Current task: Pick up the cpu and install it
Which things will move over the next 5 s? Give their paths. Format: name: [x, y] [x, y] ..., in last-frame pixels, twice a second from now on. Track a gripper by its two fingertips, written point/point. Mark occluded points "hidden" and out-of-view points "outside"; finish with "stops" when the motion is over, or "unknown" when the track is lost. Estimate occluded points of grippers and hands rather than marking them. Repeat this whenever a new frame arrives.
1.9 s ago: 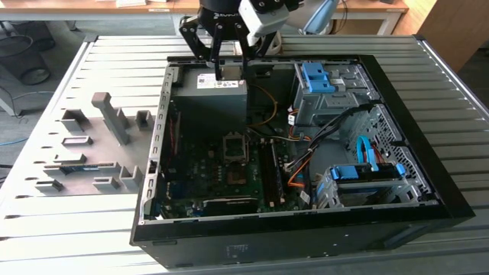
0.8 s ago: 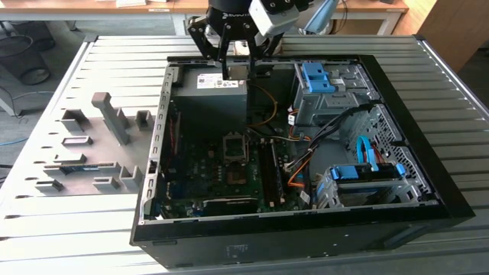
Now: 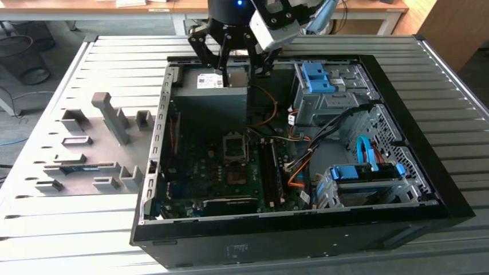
square silver CPU: [238, 79] [238, 86] [238, 93] [239, 99] [239, 106] [239, 109] [239, 112] [239, 113] [239, 115] [239, 118] [240, 121]
gripper: [249, 83]/[227, 84] [250, 89]/[228, 90] [250, 95]/[228, 96] [250, 103]/[228, 104] [250, 109]/[228, 110] [250, 112]/[229, 114] [250, 115]/[229, 116] [250, 117]/[229, 118] [250, 119]/[229, 120] [250, 121]/[229, 123] [250, 124]/[229, 125]

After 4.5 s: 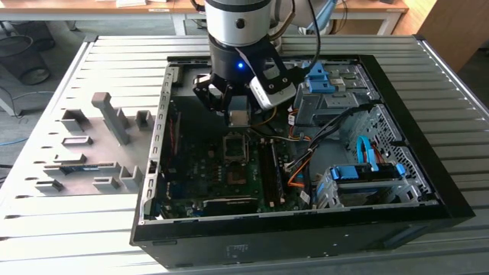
square silver CPU: [239, 118] [240, 121] [241, 124] [242, 127] [243, 130] [244, 133] [246, 136] [248, 139] [249, 141] stops
gripper: [250, 121]/[229, 123] [250, 124]/[229, 125] [250, 126]/[229, 128] [250, 130]/[230, 131] [254, 133]/[234, 134] [259, 135]/[239, 136] [260, 138]/[240, 139] [260, 143]/[240, 144] stops

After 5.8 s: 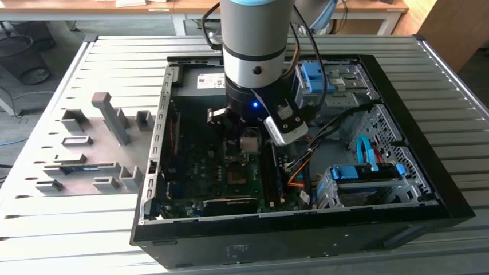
square silver CPU: [249, 144] [248, 148] [246, 151] [244, 154] [243, 158] [241, 161] [239, 164] [239, 167] [238, 170] stops
gripper: [260, 148]/[240, 149] [259, 151]/[239, 153] [257, 154]/[237, 156] [255, 157]/[236, 159] [253, 161]/[234, 163] [251, 164]/[233, 166] [250, 167]/[231, 169] [249, 170]/[231, 171] [248, 173]/[229, 174] stops

